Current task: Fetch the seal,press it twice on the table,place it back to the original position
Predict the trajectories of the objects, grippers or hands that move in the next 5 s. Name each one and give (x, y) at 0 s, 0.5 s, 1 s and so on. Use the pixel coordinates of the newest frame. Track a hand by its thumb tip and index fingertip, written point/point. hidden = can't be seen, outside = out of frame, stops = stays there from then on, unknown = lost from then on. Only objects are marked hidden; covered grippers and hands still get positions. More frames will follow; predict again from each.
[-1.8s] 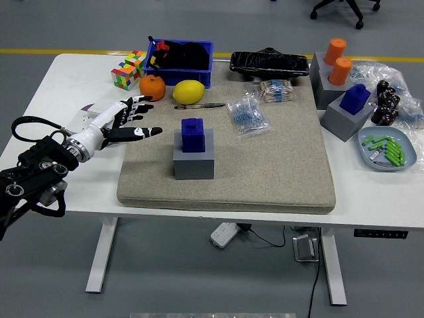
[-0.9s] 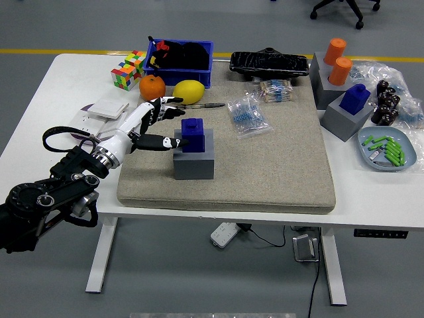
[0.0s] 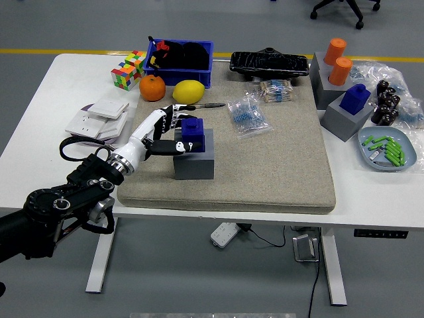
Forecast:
blue block seal: (193, 135) (193, 135) (192, 130) (165, 118) (136, 119) (138, 144) (145, 158) (146, 164) (146, 165) (137, 129) (160, 109)
black and white robot hand: (200, 145)/(195, 108) (200, 142)/(196, 111) (199, 133)/(194, 107) (172, 118)/(165, 95) (143, 119)/(134, 97) (145, 144)/(136, 123) (152, 157)/(144, 136) (152, 164)/(144, 143) (152, 165)/(145, 145) (144, 129)/(136, 108) (166, 109)/(157, 87)

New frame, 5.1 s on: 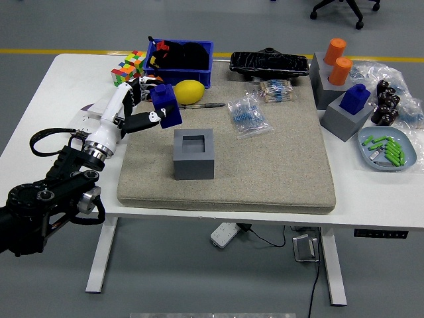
blue block seal: (166, 106) (191, 127) (194, 133) (192, 135) (197, 136) (198, 138) (194, 137) stops
black and white robot hand: (172, 107)/(163, 83) (199, 131)/(195, 105) (201, 136)/(198, 111) (198, 141)/(197, 115) (204, 142)/(203, 116) (206, 142)/(204, 118) (201, 141)/(198, 117) (199, 150)/(195, 115) (197, 133)/(184, 94) (124, 71)/(103, 37) (74, 82)/(54, 62)

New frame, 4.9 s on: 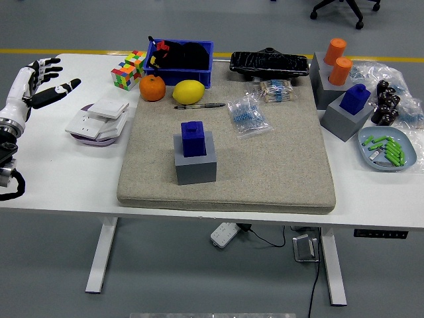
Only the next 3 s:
black and white robot hand: (79, 81)/(60, 60) (54, 88)/(34, 67) (39, 92)/(20, 72) (41, 92)/(22, 72) (42, 89)/(22, 70) (40, 85)/(22, 66) (40, 83)/(23, 65)

